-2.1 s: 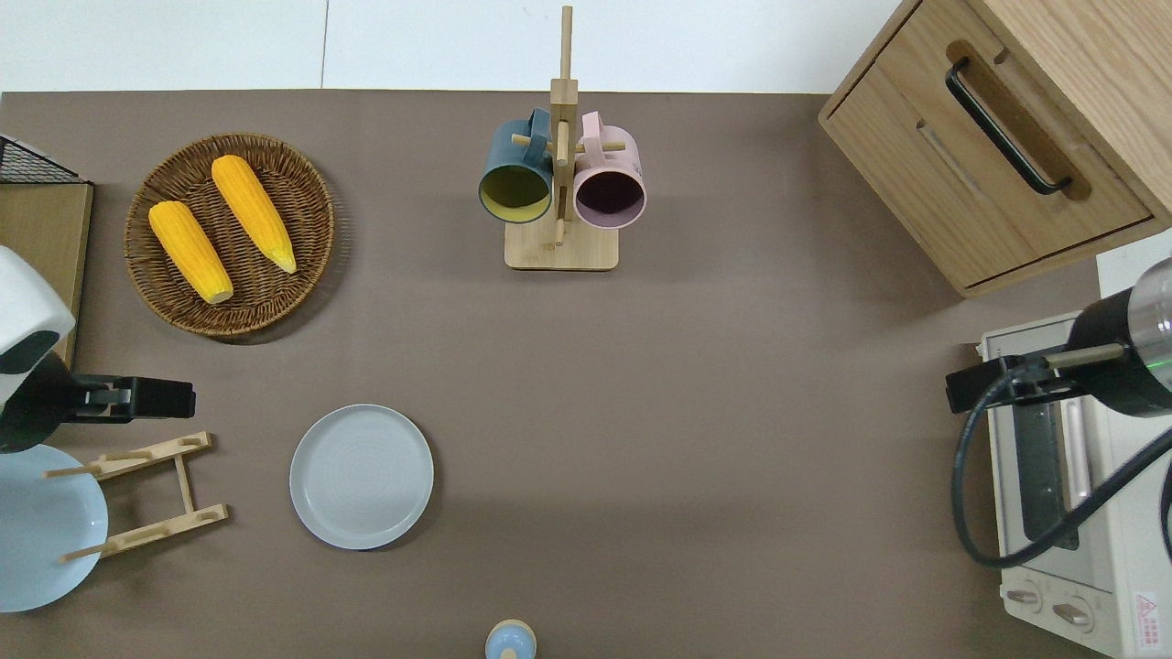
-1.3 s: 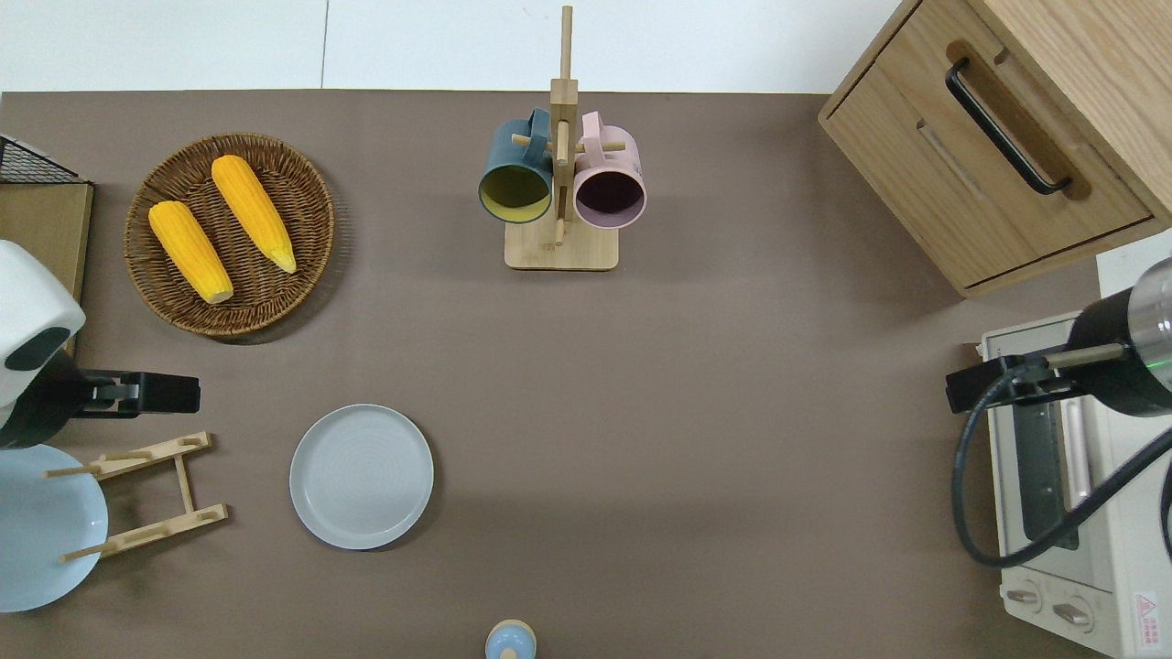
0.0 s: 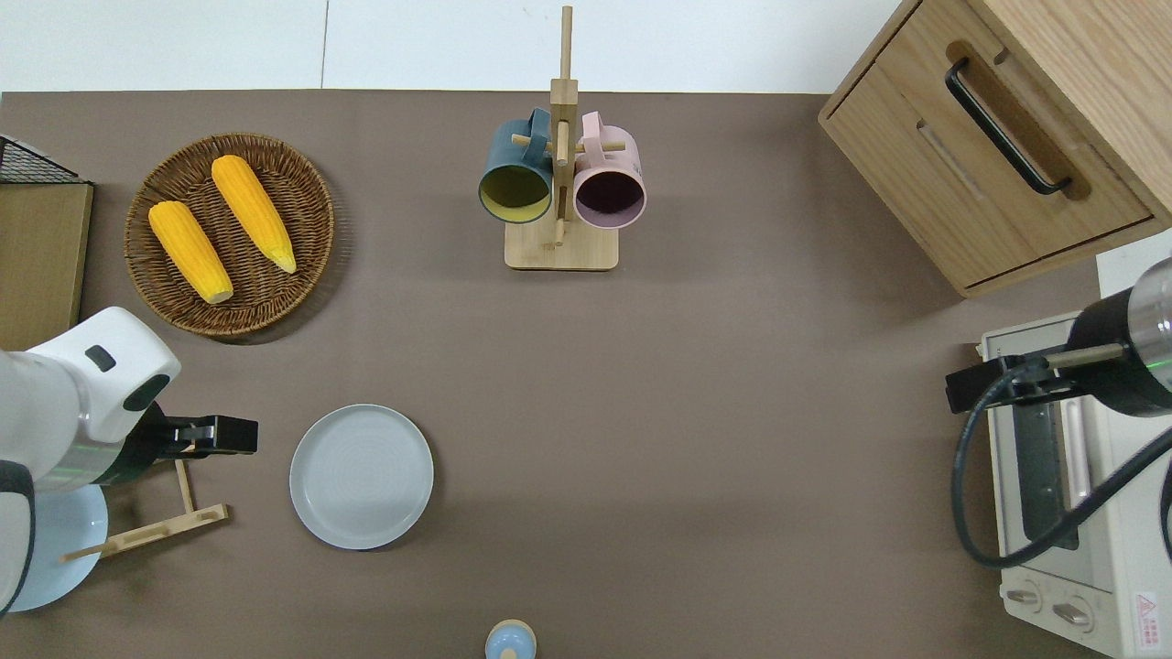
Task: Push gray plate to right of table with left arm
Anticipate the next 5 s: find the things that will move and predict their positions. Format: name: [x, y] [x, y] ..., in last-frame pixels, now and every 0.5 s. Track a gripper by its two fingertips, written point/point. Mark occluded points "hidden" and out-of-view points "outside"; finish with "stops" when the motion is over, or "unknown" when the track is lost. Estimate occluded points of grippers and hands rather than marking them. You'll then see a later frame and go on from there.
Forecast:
gray plate: [361, 476] [361, 476] [361, 476] [361, 476] [361, 476] [361, 476] [364, 476] [377, 476] [377, 476] [387, 472] [403, 469]
robot's left gripper: [244, 444]/[153, 451] [280, 466]/[198, 471] [305, 475]/[228, 479] [325, 479]/[254, 482] [340, 477]/[273, 480] [348, 480]/[284, 484] [335, 478]/[298, 481] [318, 478]/[312, 479] [319, 478]/[312, 479] [329, 478]/[324, 479] [343, 477]/[338, 478]

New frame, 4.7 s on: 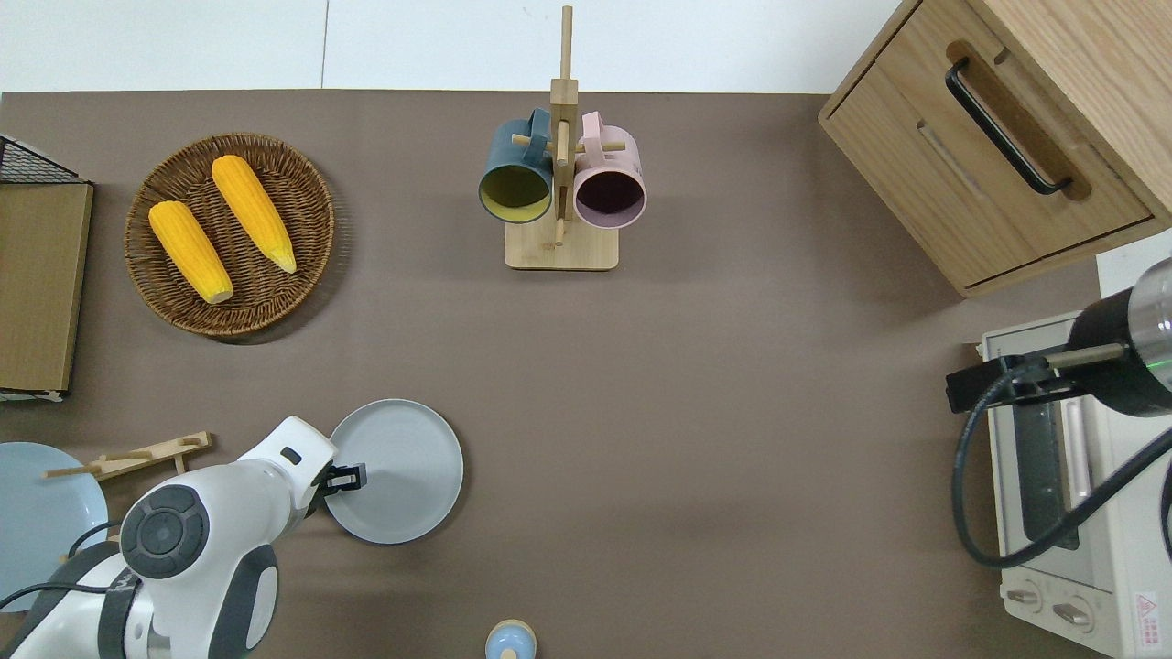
gray plate: [392, 470] [409, 469] [434, 470] [469, 469] [513, 463] [560, 457] [606, 450] [678, 452] [692, 458] [692, 458] [677, 451]
robot's left gripper: [334, 478]/[328, 478] [348, 477]/[343, 478] [380, 473]/[380, 473] [417, 471]/[417, 471] [462, 470]/[462, 470] [510, 468]/[510, 468] [566, 459]/[566, 459] [622, 468]/[622, 468] [626, 470]/[624, 470] [642, 450]/[603, 462] [598, 427]/[537, 444]

